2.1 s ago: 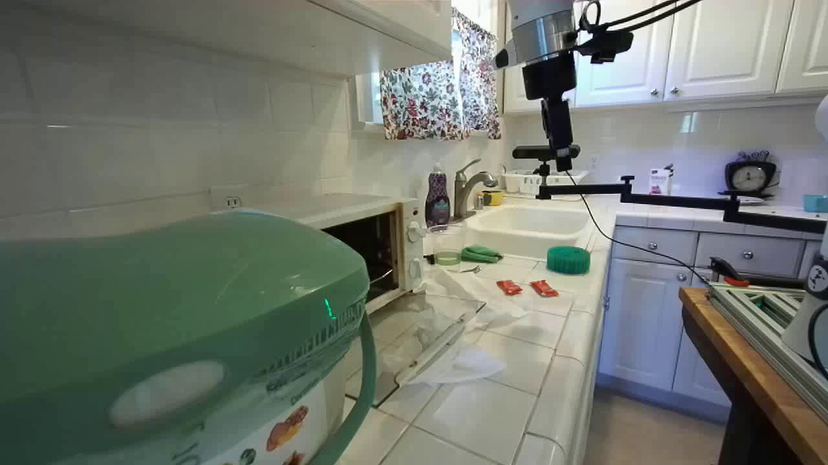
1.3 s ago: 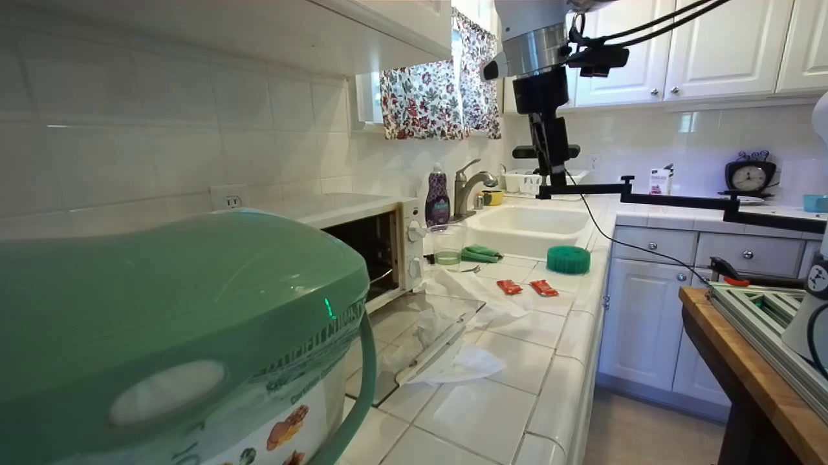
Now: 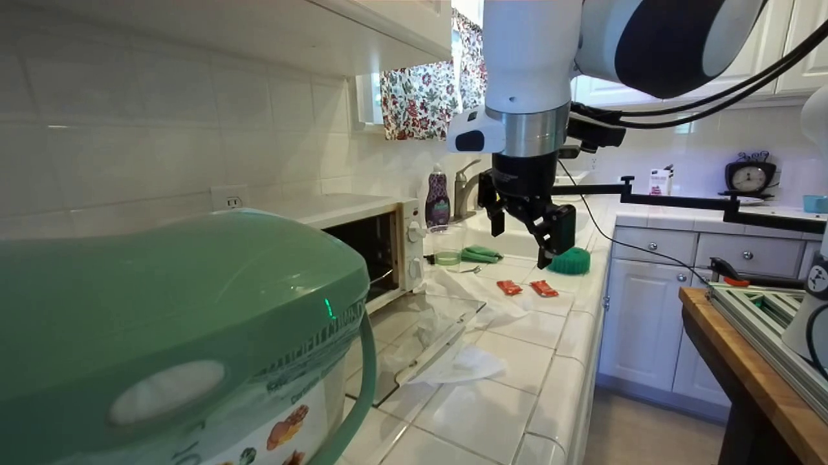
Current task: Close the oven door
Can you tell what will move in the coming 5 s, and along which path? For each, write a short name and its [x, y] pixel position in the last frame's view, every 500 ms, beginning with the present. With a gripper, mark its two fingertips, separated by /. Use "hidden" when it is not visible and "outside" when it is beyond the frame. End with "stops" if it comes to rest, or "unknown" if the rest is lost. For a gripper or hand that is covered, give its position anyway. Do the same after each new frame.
toaster oven glass door: [399, 337] [399, 337] [399, 337] [399, 337] [399, 337] [399, 337] [399, 337] [399, 337] [398, 331] [396, 321] [392, 308]
gripper: [497, 233]/[540, 263] [476, 254]/[525, 287] [455, 264]/[503, 302] [444, 271]/[488, 314] [443, 272]/[486, 315] [424, 281]/[467, 325] [412, 294]/[454, 340] [405, 295]/[446, 341] [398, 290]/[440, 338] [389, 266]/[429, 315] [384, 247]/[423, 297]

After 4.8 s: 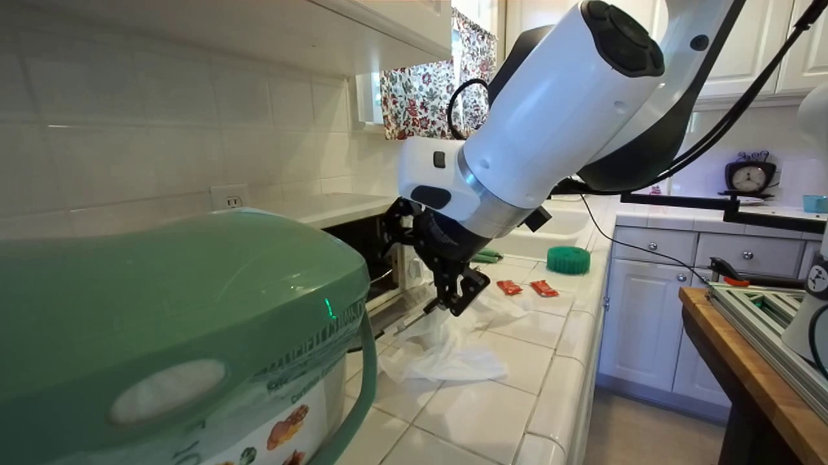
toaster oven glass door: [395, 314] [389, 299] [380, 286] [375, 281] [373, 278] [372, 277] [358, 266] stops
gripper: [386, 256]/[425, 305] [381, 230]/[418, 280] [375, 201]/[410, 252] [374, 199]/[409, 245] [371, 196]/[407, 241] [369, 198]/[406, 242] [363, 192]/[403, 234] [367, 192]/[406, 232] [378, 199]/[419, 238] [422, 186]/[474, 213] [462, 149]/[518, 164]

